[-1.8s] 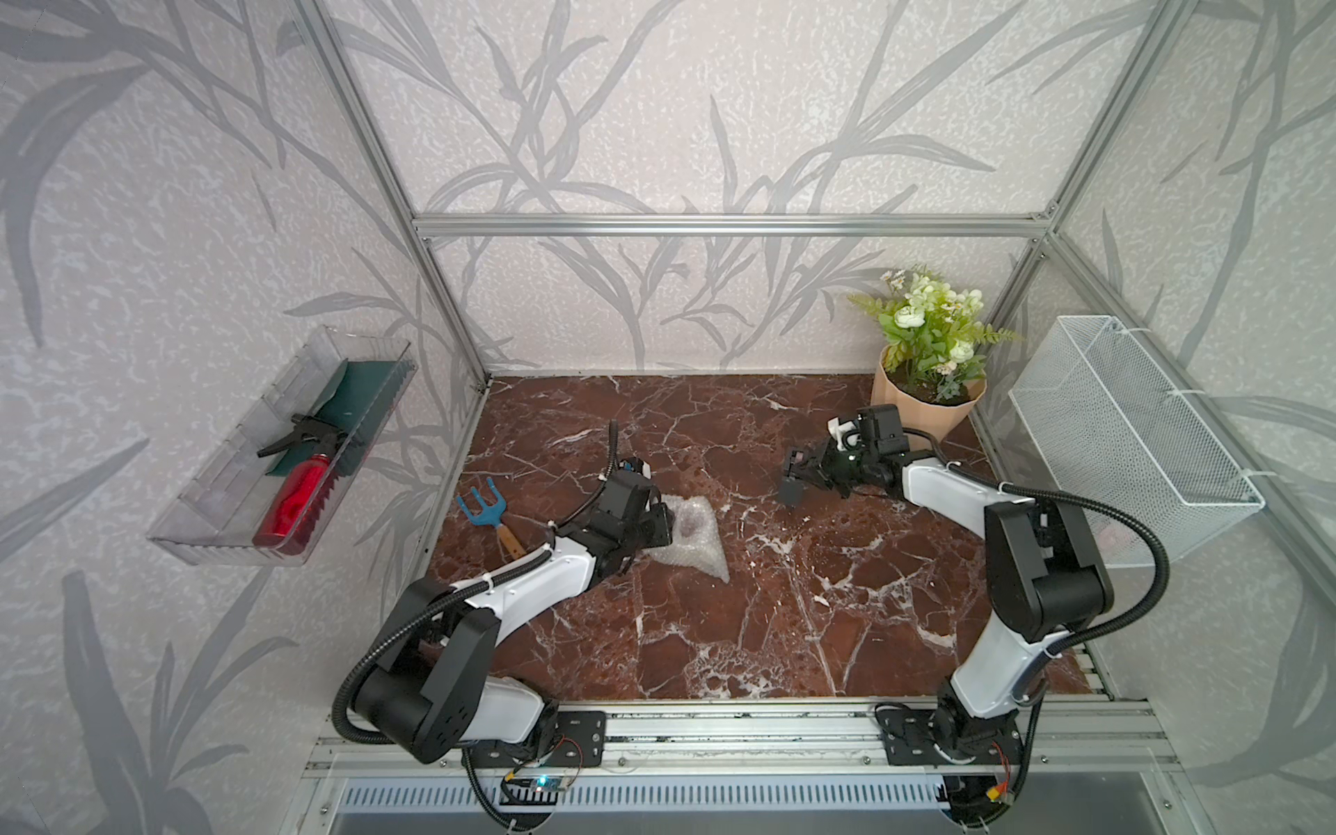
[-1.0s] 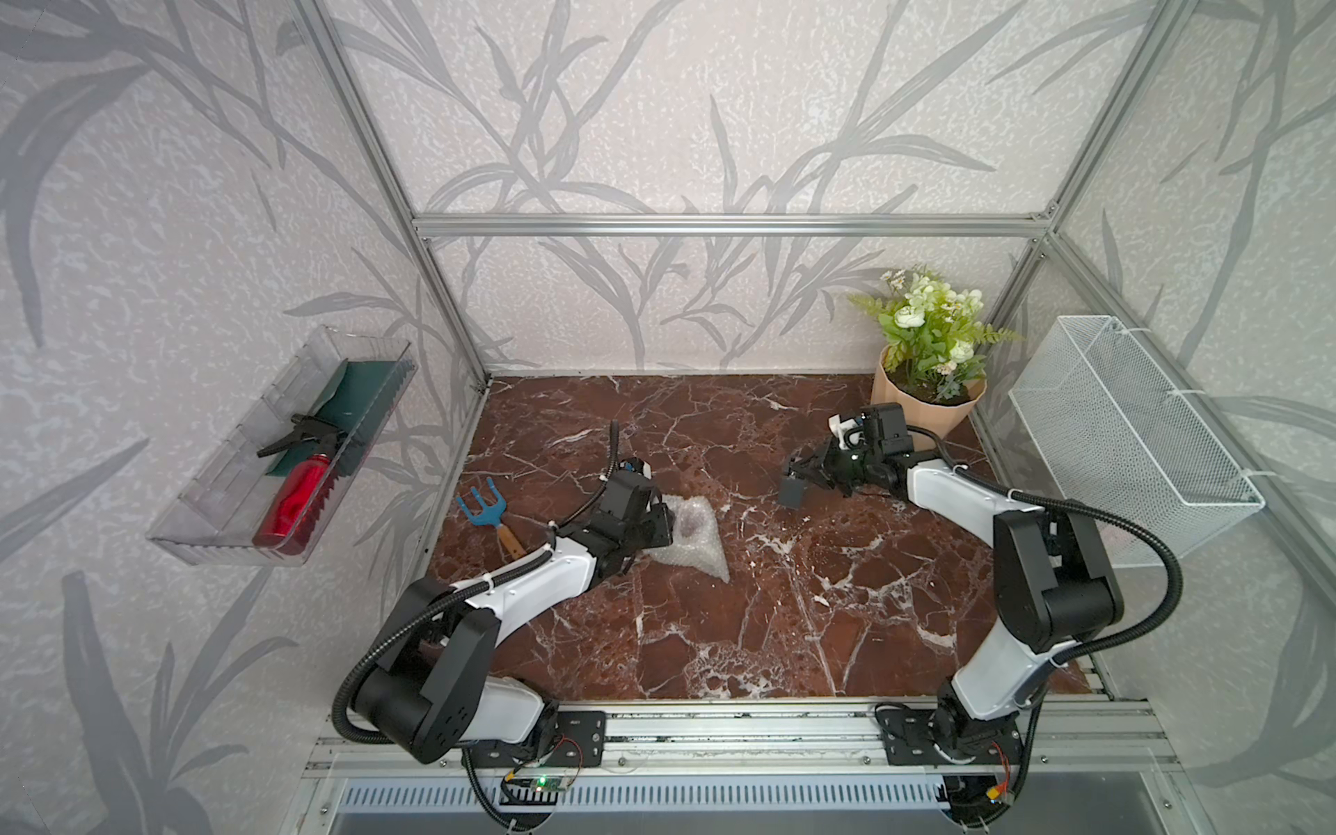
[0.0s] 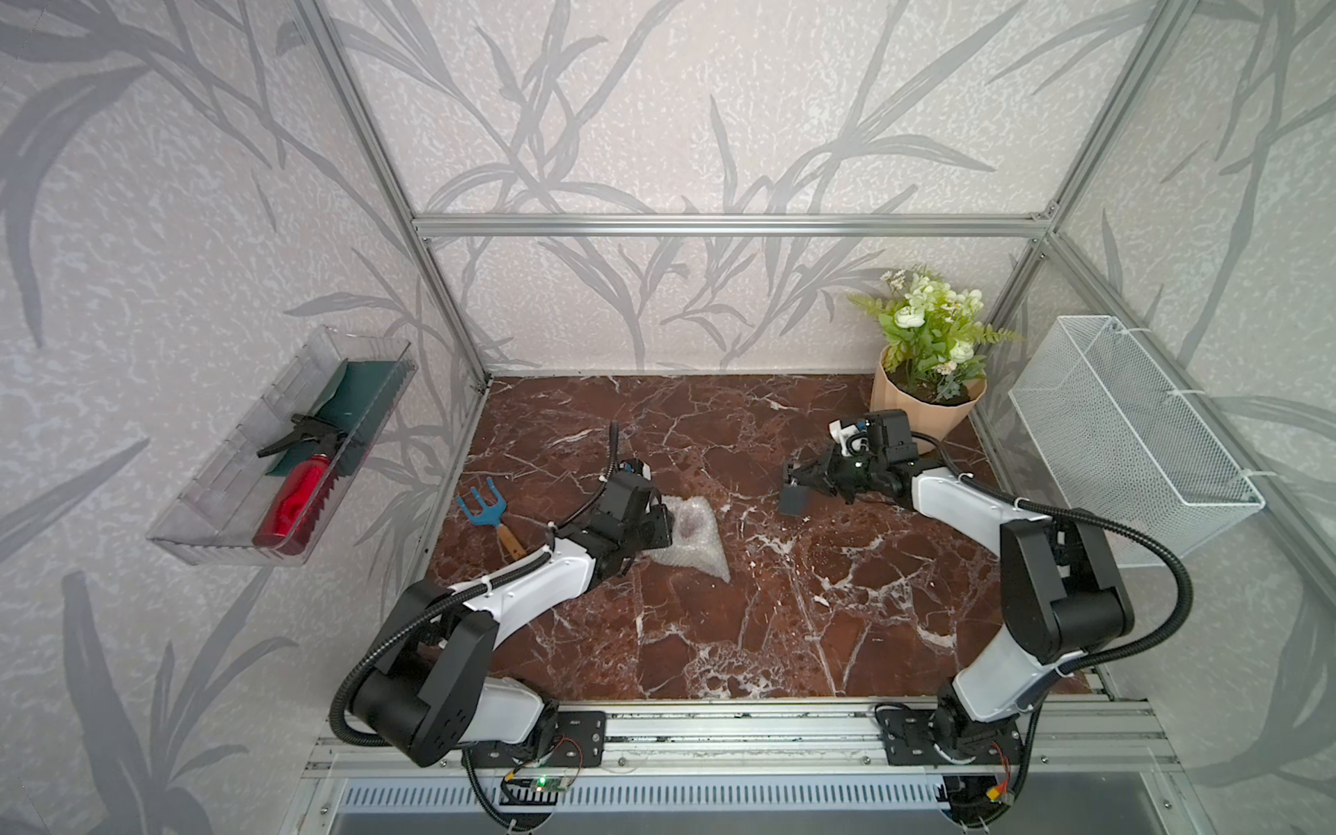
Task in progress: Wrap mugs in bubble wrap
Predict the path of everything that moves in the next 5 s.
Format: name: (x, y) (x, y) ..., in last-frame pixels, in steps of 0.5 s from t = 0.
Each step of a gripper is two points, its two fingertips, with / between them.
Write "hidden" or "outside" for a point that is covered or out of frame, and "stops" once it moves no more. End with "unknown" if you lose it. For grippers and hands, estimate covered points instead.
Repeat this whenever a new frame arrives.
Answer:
dark grey tape dispenser: (795, 488) (791, 510) (793, 511) (792, 511) (789, 509) (787, 509) (787, 509) (777, 521) stops
robot's right gripper: (793, 473)/(794, 474) (795, 484)/(796, 485) (796, 488)/(797, 489) (792, 469)/(793, 470) (799, 496)/(800, 497) (805, 534)/(805, 535) (807, 560)/(808, 561) (821, 553)/(823, 554) (800, 510)/(801, 510) (715, 511)/(716, 511) (700, 521)/(701, 521)

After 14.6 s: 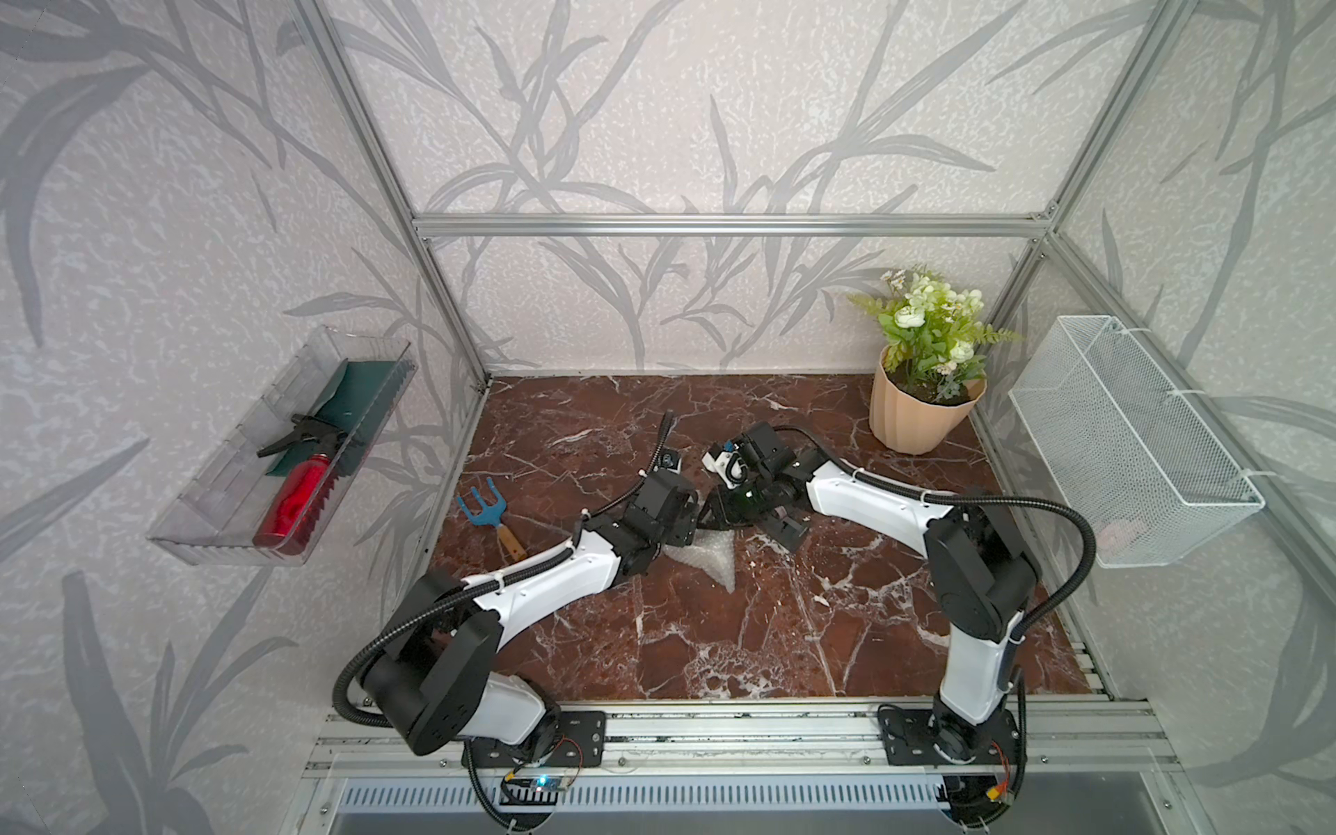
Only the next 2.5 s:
robot's left gripper: (649, 501)/(688, 509) (616, 487)/(671, 491) (517, 507)/(574, 497) (520, 496)/(572, 487) stops
robot's right gripper: (697, 524)/(707, 524) (738, 502)/(764, 501) (823, 497)/(868, 492) (845, 497)/(893, 488) (851, 495)/(900, 487) (852, 488)/(902, 480)

